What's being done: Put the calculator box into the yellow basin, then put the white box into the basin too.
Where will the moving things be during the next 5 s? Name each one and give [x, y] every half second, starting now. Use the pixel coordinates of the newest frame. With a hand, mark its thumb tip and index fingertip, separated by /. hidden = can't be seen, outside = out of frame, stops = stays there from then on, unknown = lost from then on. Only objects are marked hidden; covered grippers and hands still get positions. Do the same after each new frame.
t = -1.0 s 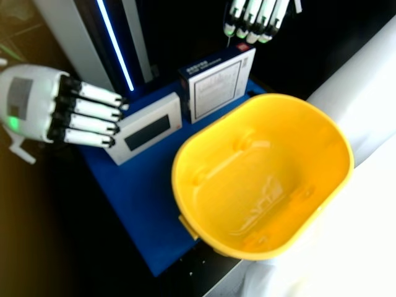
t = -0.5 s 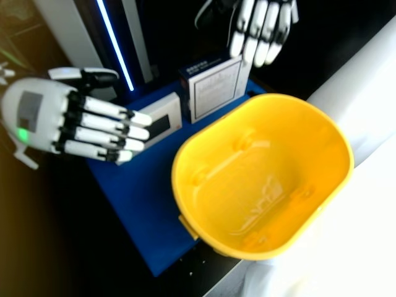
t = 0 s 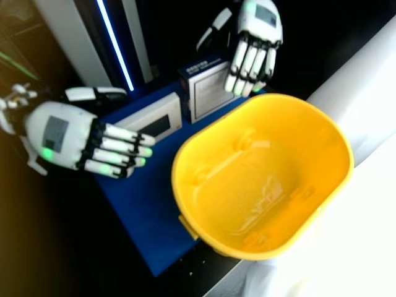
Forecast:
navy and white calculator box: [217, 84] [215, 87] [219, 64] [214, 27] [232, 16] [256, 51] [269, 107] [278, 121] [267, 178] stops
white box with dark panel: [144, 128] [147, 131] [149, 123] [150, 121] [153, 120] [157, 121] [157, 121] [159, 121] [160, 117] [153, 91] [150, 62]
left robot hand: [126, 93]/[155, 142] [124, 128]/[150, 145] [129, 124]/[152, 140] [129, 124]/[152, 139] [133, 122]/[156, 135] [137, 121]/[160, 134] [137, 122]/[162, 134] [139, 121]/[163, 134] [140, 120]/[164, 133] [128, 101]/[154, 112] [123, 73]/[151, 82]
right robot hand: [198, 50]/[228, 90] [213, 61]/[230, 103] [225, 33]/[233, 65] [226, 0]/[228, 11] outside [266, 31]/[288, 66] [280, 67]/[295, 110] [274, 74]/[336, 129] [262, 86]/[370, 118] [298, 73]/[395, 99] [325, 80]/[395, 90]

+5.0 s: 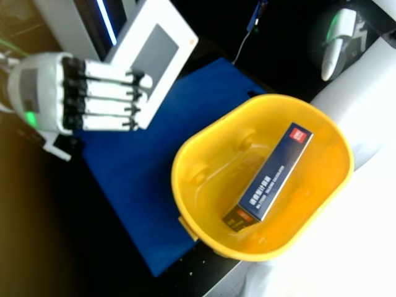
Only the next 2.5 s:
white box with dark panel: [150, 62] [160, 40] [187, 48] [239, 59] [267, 89] [257, 147]
left robot hand: [123, 73]/[151, 82] [127, 43]/[160, 54] [153, 54]/[187, 66] [199, 70]/[232, 78] [232, 90]/[264, 103] [238, 81]/[322, 87]
right robot hand: [325, 80]/[395, 90] [327, 94]/[395, 111] [323, 105]/[395, 118] [321, 110]/[395, 122] [322, 109]/[395, 120] [322, 105]/[395, 112]

